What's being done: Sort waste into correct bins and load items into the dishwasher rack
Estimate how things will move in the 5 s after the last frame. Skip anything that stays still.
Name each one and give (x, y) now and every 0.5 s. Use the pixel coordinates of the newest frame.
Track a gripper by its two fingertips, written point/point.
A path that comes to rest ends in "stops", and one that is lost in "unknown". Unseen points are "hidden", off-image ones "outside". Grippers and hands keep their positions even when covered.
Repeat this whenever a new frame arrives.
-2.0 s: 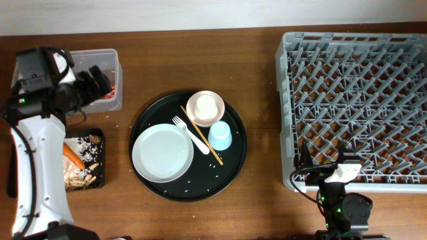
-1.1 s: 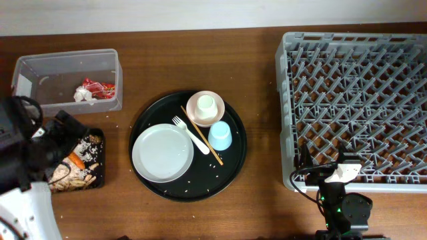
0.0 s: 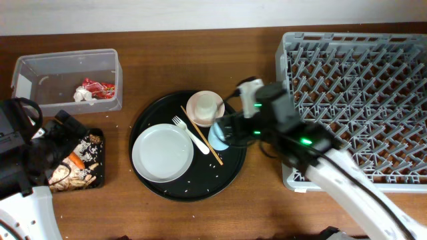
light blue cup: (220, 135) (220, 135) (220, 135) (234, 128) (309, 124) (401, 125) (397, 131) (397, 131) (397, 131) (397, 131) hidden
white cup: (206, 106) (206, 106) (206, 106) (206, 106) (206, 106) (206, 106) (206, 106) (206, 106) (206, 106) (230, 92) (332, 65)
robot's right gripper: (221, 120)/(251, 107) (206, 133)/(233, 121) (210, 134)/(231, 125) (216, 132)/(233, 125) (350, 80)/(372, 88) (404, 103)/outside (327, 53)/(357, 64) (189, 103)/(215, 91) (195, 109)/(217, 100) (206, 97)/(223, 92) (384, 49)/(404, 57)

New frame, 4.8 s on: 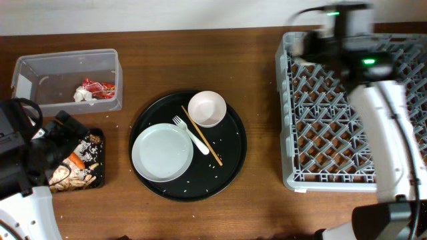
white cup: (300, 51) (379, 85) hidden (372, 101) stops
pink bowl: (207, 109) (207, 109) (207, 109) (207, 109) (207, 109) (207, 109) hidden (283, 83) (321, 97) (321, 99) (328, 114)
robot's right gripper: (306, 41)/(326, 44) (380, 71)/(398, 80) (365, 54)/(394, 69) (195, 97)/(210, 89) (188, 116)/(200, 109) (192, 117)/(197, 114) (202, 87)/(202, 87) (334, 72)/(334, 72) (323, 86)/(323, 86) (325, 87)/(325, 89) (364, 79)/(385, 98)

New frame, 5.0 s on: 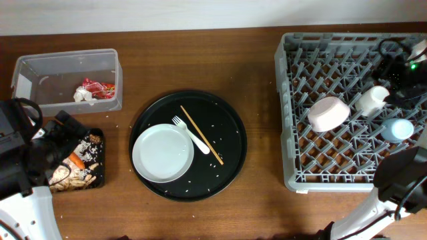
wooden chopstick: (202, 135) (202, 135) (202, 135) (202, 135) (227, 113) (253, 94) (284, 89) (296, 95) (295, 101) stops
robot's right gripper: (364, 79)/(385, 98) (236, 89)/(260, 82) (194, 121)/(207, 114) (196, 131)/(208, 125) (206, 126)/(206, 126) (277, 72)/(278, 72) (309, 73)/(310, 73) (282, 85)/(309, 85) (215, 124)/(237, 113) (198, 146)/(215, 132) (196, 141)/(211, 130)

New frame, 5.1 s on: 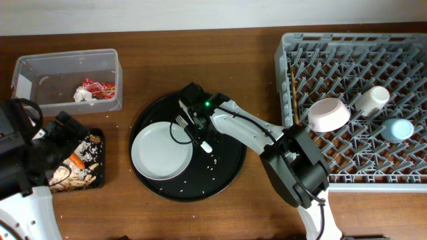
white plastic fork: (194, 134) (199, 129) (219, 115) (299, 68) (294, 101) stops
pale grey plate: (162, 151) (162, 151) (162, 151) (162, 151) (162, 151) (162, 151) (164, 152) (252, 81) (341, 36) (345, 47) (336, 62)
robot's right gripper: (195, 138)/(209, 128) (202, 130)/(212, 123) (220, 114)/(220, 114) (304, 67)/(304, 67) (286, 88)/(304, 88) (200, 113)/(214, 108) (188, 142)/(190, 141) (252, 65)/(252, 65) (398, 34)/(398, 34) (378, 45)/(378, 45) (339, 45)/(371, 42)

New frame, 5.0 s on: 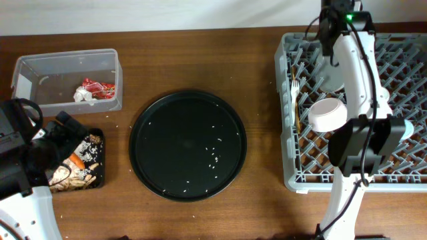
robot's left gripper: (54, 158)/(80, 126) (53, 158)/(80, 126) (54, 158)/(80, 126) (54, 158)/(80, 126) (54, 159)/(80, 126) (54, 159)/(80, 126) (54, 159)/(80, 126) (54, 163)/(81, 130) (101, 143)/(139, 144) (116, 149)/(152, 154) (112, 150)/(148, 153)
robot's right gripper: (339, 45)/(371, 42) (321, 52)/(364, 61) (293, 112)/(334, 117) (306, 135)/(346, 135) (298, 145)/(333, 139) (307, 144)/(341, 144) stops

